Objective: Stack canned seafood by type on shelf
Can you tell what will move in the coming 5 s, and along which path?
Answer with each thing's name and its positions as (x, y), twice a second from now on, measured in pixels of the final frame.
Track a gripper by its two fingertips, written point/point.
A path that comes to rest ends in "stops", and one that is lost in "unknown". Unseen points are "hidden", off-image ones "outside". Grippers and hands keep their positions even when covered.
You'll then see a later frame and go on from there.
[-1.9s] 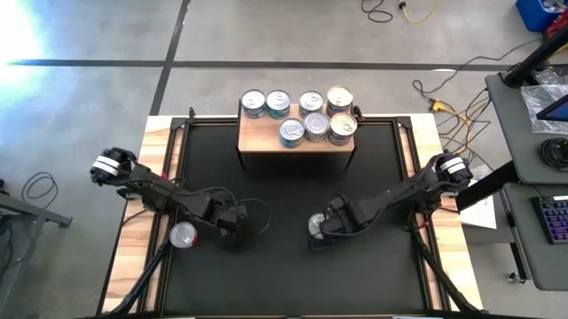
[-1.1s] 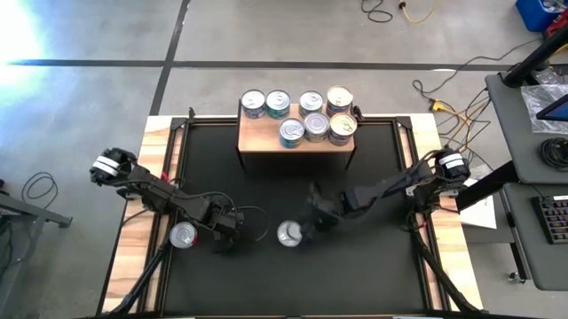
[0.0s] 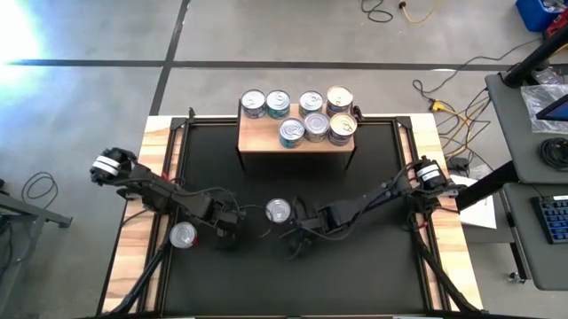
red-labeled seafood can: (278, 211) (278, 211) (278, 211) (276, 211) (276, 209) (274, 206) (264, 193) (261, 163) (260, 139) (259, 133) (261, 133)
left gripper: (218, 249)/(236, 244) (237, 243)/(250, 228) (253, 236)/(263, 214) (261, 231)/(269, 206) (267, 227)/(274, 201) (270, 220)/(277, 197) (264, 206)/(269, 183) (262, 176)/(266, 153) (261, 153)/(266, 129) (259, 147)/(265, 124) (260, 147)/(268, 124)
right gripper: (280, 225)/(284, 202) (280, 225)/(284, 202) (278, 224)/(281, 200) (275, 224)/(278, 199) (274, 222)/(277, 197) (272, 219)/(275, 195) (264, 206)/(267, 182) (263, 176)/(265, 151) (260, 152)/(263, 127) (258, 147)/(261, 122) (261, 147)/(263, 122)

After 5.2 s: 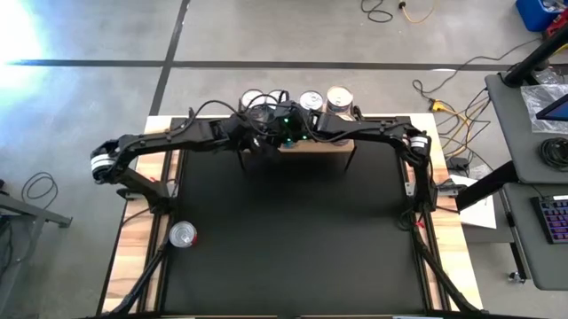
left gripper: (261, 147)/(269, 124) (262, 147)/(271, 124) (261, 148)/(271, 126) (258, 151)/(270, 130) (253, 152)/(267, 131) (252, 152)/(267, 131) stops

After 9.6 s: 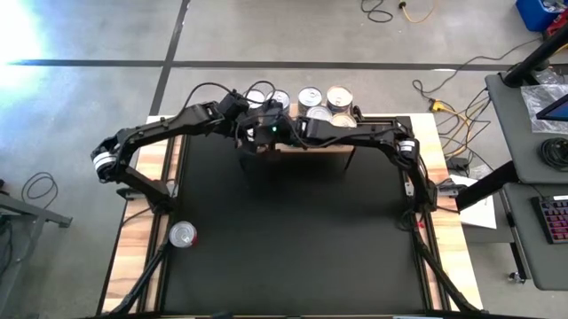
right gripper: (257, 156)/(253, 122) (269, 162)/(271, 129) (279, 179)/(284, 151) (280, 168)/(297, 157) (266, 155)/(293, 152) (248, 151)/(274, 137) (243, 150)/(266, 134) (240, 153)/(263, 135) stops

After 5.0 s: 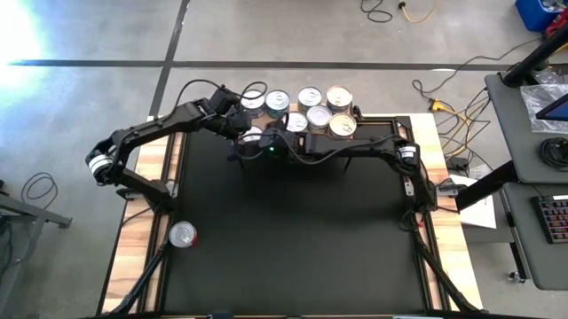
right gripper: (240, 156)/(261, 133) (245, 156)/(260, 130) (249, 155)/(259, 127) (251, 147)/(257, 122) (248, 149)/(254, 124) (250, 150)/(255, 125) stops

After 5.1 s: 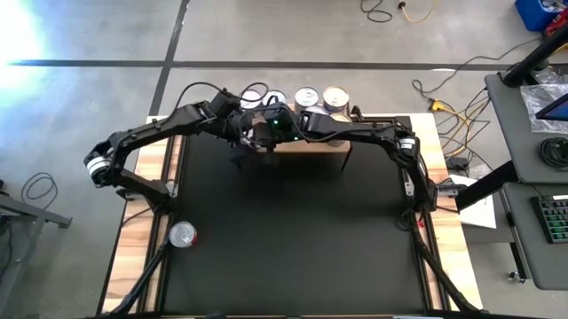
red-labeled seafood can: (250, 138) (248, 138) (246, 136) (243, 136) (239, 129) (237, 116) (239, 118) (247, 136) (255, 154) (251, 154) (245, 137)
left gripper: (241, 149)/(255, 127) (240, 149)/(250, 126) (238, 147)/(247, 125) (237, 147)/(244, 123) (236, 141)/(241, 117) (239, 128)/(238, 106) (238, 127)/(235, 108) (221, 137)/(219, 119) (205, 147)/(203, 129) (201, 154)/(198, 136) (205, 158)/(201, 141)
right gripper: (255, 150)/(256, 125) (255, 150)/(257, 125) (252, 148)/(254, 124) (255, 152)/(257, 128) (259, 146)/(262, 125) (258, 141)/(267, 122) (245, 133)/(275, 120) (251, 151)/(272, 133) (258, 168)/(270, 146) (247, 166)/(260, 145) (237, 147)/(253, 131)

